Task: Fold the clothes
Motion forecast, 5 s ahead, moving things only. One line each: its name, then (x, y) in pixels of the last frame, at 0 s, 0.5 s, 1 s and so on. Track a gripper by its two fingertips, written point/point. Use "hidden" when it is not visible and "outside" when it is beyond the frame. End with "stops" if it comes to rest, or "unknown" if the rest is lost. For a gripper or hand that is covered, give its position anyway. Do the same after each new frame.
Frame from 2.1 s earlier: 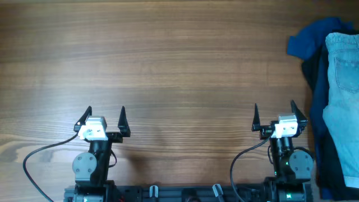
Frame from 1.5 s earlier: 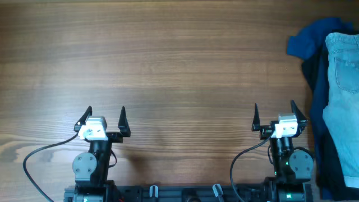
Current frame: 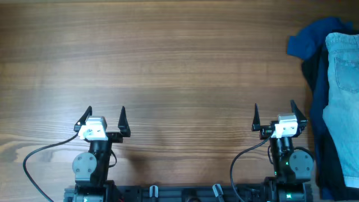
robot's left gripper: (91, 107)/(121, 107) (91, 107)/(121, 107) (91, 107)/(121, 107) (92, 107)/(122, 107) (92, 107)/(122, 107) (88, 104)/(119, 104) (65, 86)/(102, 84) (97, 5)/(130, 12) (111, 18)/(139, 22) (116, 35)/(142, 37) (112, 39)/(137, 41)
robot's right gripper: (257, 104)/(290, 101) (257, 104)/(290, 101) (266, 97)/(298, 97) (281, 33)/(314, 40) (317, 18)/(351, 29) (306, 38)/(340, 43) (320, 37)/(357, 43) (323, 44)/(354, 53) (330, 43)/(355, 47) (337, 42)/outside (330, 45)/(350, 49)

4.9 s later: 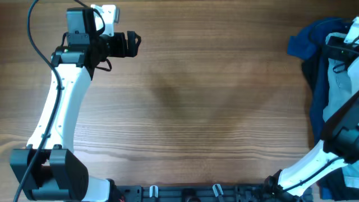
light blue denim shorts: (350, 105) (350, 105) (350, 105) (349, 104) (300, 76) (202, 82) stops
robot's left gripper: (113, 38)/(138, 39) (109, 40)/(136, 41) (109, 40)/(136, 41) (109, 39)/(136, 40) (103, 29)/(131, 31) (91, 29)/(121, 29) (104, 26)/(109, 26) (123, 57)/(139, 52) (132, 41)/(151, 37) stops
robot's right gripper: (331, 44)/(354, 48) (331, 45)/(347, 49) (330, 47)/(344, 51) (338, 49)/(339, 49) (252, 23)/(253, 23) (131, 66)/(145, 59) (208, 53)/(231, 51) (260, 59)/(266, 57) (247, 72)/(255, 65) (235, 72)/(242, 65) (231, 74)/(237, 68)

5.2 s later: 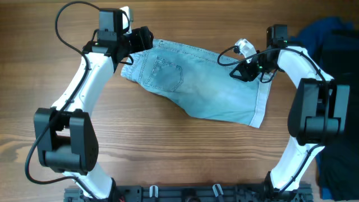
light blue denim shorts: (202, 82) (202, 82) (200, 85) (197, 89) (193, 97) (189, 105) (187, 109) (187, 109) (187, 109) (182, 106) (170, 98)
robot's left gripper: (131, 41)/(151, 36) (129, 41)/(149, 36) (119, 40)/(139, 33) (110, 31)/(130, 24) (108, 25)/(128, 18) (111, 23)/(119, 19) (153, 42)/(153, 42) (156, 62)/(156, 62) (150, 67)/(150, 67) (144, 64)/(144, 64) (126, 63)/(126, 63)
robot's right gripper: (231, 74)/(237, 68) (233, 75)/(233, 74) (225, 82)/(225, 82) (189, 127)/(189, 127) (194, 161)/(196, 159) (182, 118)/(194, 112) (220, 83)/(225, 83) (242, 79)/(242, 79) (239, 81)/(239, 81) (237, 81)/(237, 81) (225, 59)/(225, 59)

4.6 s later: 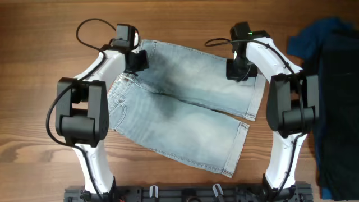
light blue denim shorts: (181, 105) (168, 96) (167, 95) (166, 95) (167, 94) (169, 92) (173, 88) stops
robot's left gripper: (141, 64)/(141, 64) (123, 63)/(124, 62) (114, 45)/(119, 42) (106, 61)/(110, 59) (92, 65)/(96, 63) (91, 67)/(95, 65) (92, 71)/(96, 69) (92, 98)/(117, 84) (97, 102)/(120, 88) (93, 97)/(116, 84) (96, 97)/(113, 87)
robot's right gripper: (237, 79)/(237, 79) (221, 54)/(221, 54) (216, 32)/(218, 32) (233, 90)/(234, 90) (223, 116)/(224, 116) (231, 104)/(231, 104) (236, 90)/(236, 90) (239, 100)/(252, 102) (236, 119)/(252, 124) (233, 128)/(247, 134) (236, 131)/(237, 132)

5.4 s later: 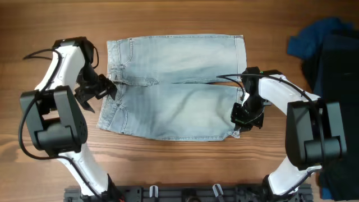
light blue denim shorts: (173, 88) (173, 88) (173, 88) (173, 81) (174, 66) (173, 54) (172, 51) (174, 66) (174, 78) stops
robot's left gripper: (95, 112)/(112, 100) (99, 128)/(116, 113) (108, 125)/(113, 120) (109, 119)/(109, 119) (100, 73)/(101, 73) (104, 42)/(104, 42) (101, 39)/(102, 39) (103, 78)/(104, 78) (108, 110)/(112, 107) (102, 124)/(114, 115) (101, 124)/(113, 114)
robot's right gripper: (236, 131)/(237, 132) (236, 131)/(237, 132) (236, 131)/(237, 132) (238, 123)/(239, 123) (238, 94)/(240, 94) (245, 75)/(246, 75) (244, 76)/(245, 76) (242, 96)/(243, 97) (236, 121)/(237, 122) (234, 127)/(246, 130) (235, 128)/(240, 130)

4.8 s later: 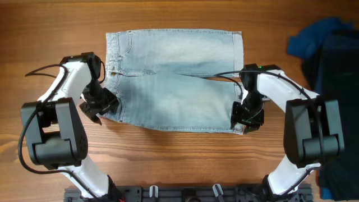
light blue denim shorts: (174, 80) (174, 80) (174, 80) (174, 80) (174, 80) (172, 83) (171, 72) (168, 61) (165, 50) (164, 45) (164, 45)
robot's left gripper: (101, 124)/(113, 114) (107, 122)/(107, 122) (95, 123)/(111, 109) (98, 125)/(113, 111) (101, 124)/(112, 112) (108, 121)/(108, 120) (99, 99)/(99, 99) (97, 64)/(97, 64) (93, 38)/(94, 38) (96, 29)/(97, 27) (98, 7)/outside
robot's right gripper: (232, 128)/(244, 132) (239, 132)/(239, 132) (241, 125)/(241, 125) (241, 124)/(241, 124) (241, 124)/(241, 124) (240, 124)/(241, 124) (242, 109)/(243, 110) (250, 79)/(250, 79) (244, 60)/(244, 61) (233, 60)/(234, 60) (224, 23)/(236, 27)

